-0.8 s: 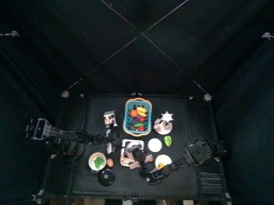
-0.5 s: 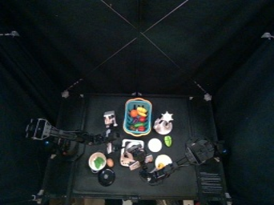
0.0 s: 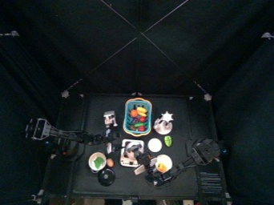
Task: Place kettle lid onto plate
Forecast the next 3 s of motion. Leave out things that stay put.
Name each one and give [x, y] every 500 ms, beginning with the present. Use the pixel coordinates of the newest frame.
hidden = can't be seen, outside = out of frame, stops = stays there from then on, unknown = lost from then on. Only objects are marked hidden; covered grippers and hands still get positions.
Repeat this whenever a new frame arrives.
robot's left gripper: [122, 143] [119, 142] [118, 142] [118, 142] [118, 142] [116, 141] [115, 141]
robot's right gripper: [139, 159] [153, 160] [165, 155] [166, 152] [160, 146] [155, 145] [155, 145]

